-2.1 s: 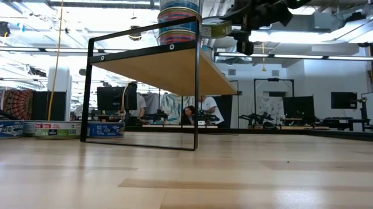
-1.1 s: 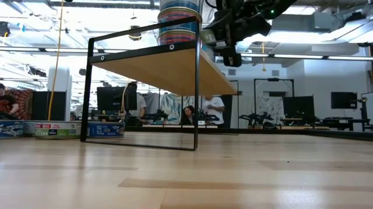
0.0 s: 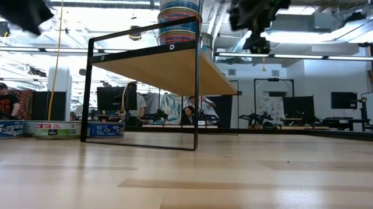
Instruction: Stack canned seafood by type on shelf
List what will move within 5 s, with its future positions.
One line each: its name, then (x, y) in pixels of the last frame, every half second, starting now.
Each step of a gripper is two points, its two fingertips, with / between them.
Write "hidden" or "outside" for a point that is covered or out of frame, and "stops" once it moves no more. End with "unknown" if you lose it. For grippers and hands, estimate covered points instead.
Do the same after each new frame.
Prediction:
green and white tuna can: (58, 130) (58, 130) (57, 130) (58, 130) (59, 129) (55, 130) (54, 130) (52, 131) (49, 134) (55, 140) (61, 144)
robot's left gripper: (44, 28)/outside (29, 82)/(3, 77) (40, 116)/(16, 134) (48, 113)/(37, 124) (45, 125)/(40, 130) (27, 127)/(27, 127) (49, 95)/(47, 98) (48, 112)/(44, 117) (34, 125)/(25, 128) (73, 109)/(63, 112) (19, 88)/(2, 86)
robot's right gripper: (237, 28)/(242, 49) outside/(233, 4) outside outside outside outside outside outside outside outside outside/(256, 40)

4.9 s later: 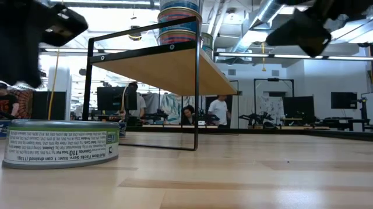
green and white tuna can: (61, 144) (61, 144) (61, 144) (69, 144) (109, 147) (129, 148) (93, 128) (121, 86) (191, 111) (205, 116) (205, 116)
robot's left gripper: (40, 84)/(26, 83) (1, 119)/outside (22, 120)/(9, 123) (25, 121)/(1, 123) (87, 154)/(61, 168) (104, 139)/(85, 144) (102, 144)/(75, 149) (126, 134)/(113, 138) (128, 130)/(113, 129) (121, 89)/(101, 76) (173, 79)/(168, 75)
robot's right gripper: outside/(269, 38) (198, 17)/(198, 53) (122, 117)/(145, 121) (140, 135)/(159, 132) (174, 160)/(188, 148) (171, 161)/(185, 153) (133, 114)/(155, 115) (122, 36)/(147, 54) (153, 41)/(170, 53) (239, 51)/(245, 64) (251, 102)/(259, 104)

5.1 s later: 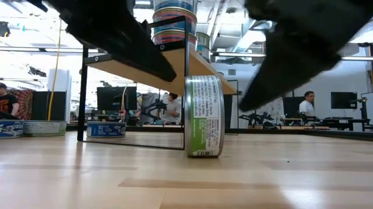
green and white tuna can: (205, 116) (202, 116) (200, 116) (200, 116) (200, 116) (200, 116) (202, 116) (217, 116) (246, 96) (311, 16) (284, 8)
robot's left gripper: (177, 79)/(173, 74) (176, 76)/(167, 64) (165, 68)/(151, 52) (143, 66)/(131, 59) (128, 62)/(115, 55) (124, 66)/(111, 60) (121, 68)/(107, 63) (113, 71)/(97, 64) (104, 43)/(77, 20) (109, 44)/(84, 21) outside
robot's right gripper: (241, 104)/(251, 104) (203, 103)/(214, 100) (234, 64)/(240, 69) (200, 16)/(214, 34) (195, 40)/(217, 52) (198, 54)/(219, 63) (187, 77)/(211, 82) (206, 115)/(221, 108) (262, 115)/(250, 100) (326, 11)/(303, 13) (276, 11)/(275, 5)

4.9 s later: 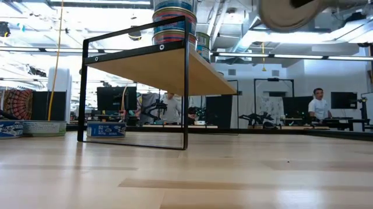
green and white tuna can: (293, 3) (249, 27) (230, 41) (215, 54) (215, 58) (215, 63) (213, 66) (212, 67) stops
robot's left gripper: outside outside outside outside outside outside outside (66, 47)/(53, 34) (53, 90)/(43, 83) outside outside
robot's right gripper: (291, 3)/outside (250, 31)/(250, 23) (229, 42)/(229, 36) (213, 55)/(215, 51) (211, 68)/(212, 62) (218, 67)/(218, 61) (226, 64)/(224, 56) (243, 40)/(246, 40) (238, 14)/(245, 20) outside outside

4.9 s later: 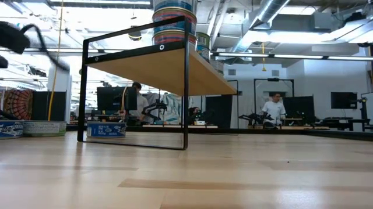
blue-label tuna can: hidden (5, 135) (38, 139) (81, 143) (120, 147) (149, 148) (166, 149) (166, 149) (162, 150) (152, 151) (143, 152)
robot's left gripper: outside outside (56, 83)/(40, 79) (7, 117)/outside (118, 125)/(111, 121) (128, 83)/(117, 72) (119, 57)/(104, 43) (128, 49)/(114, 31) (122, 60)/(94, 32) (140, 79)/(120, 74) (139, 62)/(114, 50)
robot's right gripper: outside outside outside outside outside (267, 34)/(266, 57) (219, 87)/(224, 96) (212, 88)/(219, 99) (215, 93)/(221, 102) (214, 124)/(221, 124) (231, 155)/(237, 146)

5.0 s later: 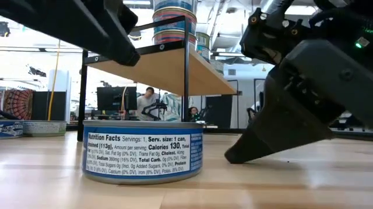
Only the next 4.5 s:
blue-label tuna can: (143, 152) (143, 152) (154, 137) (203, 110) (213, 112) (211, 112) (213, 112) (218, 102) (236, 51) (254, 0)
robot's left gripper: (139, 62)/(114, 50) (131, 68)/(104, 60) (132, 72)/(107, 66) (130, 71)/(104, 62) (134, 72)/(113, 61) (142, 70)/(126, 58) (141, 78)/(125, 61) (130, 88)/(109, 72) (134, 17)/outside outside
robot's right gripper: (231, 155)/(237, 146) (194, 88)/(203, 98) (195, 123)/(204, 122) (219, 152)/(227, 142) (228, 132)/(236, 128) outside/(242, 30) (220, 29)/(221, 47) (224, 77)/(230, 84) (232, 103)/(232, 102) outside

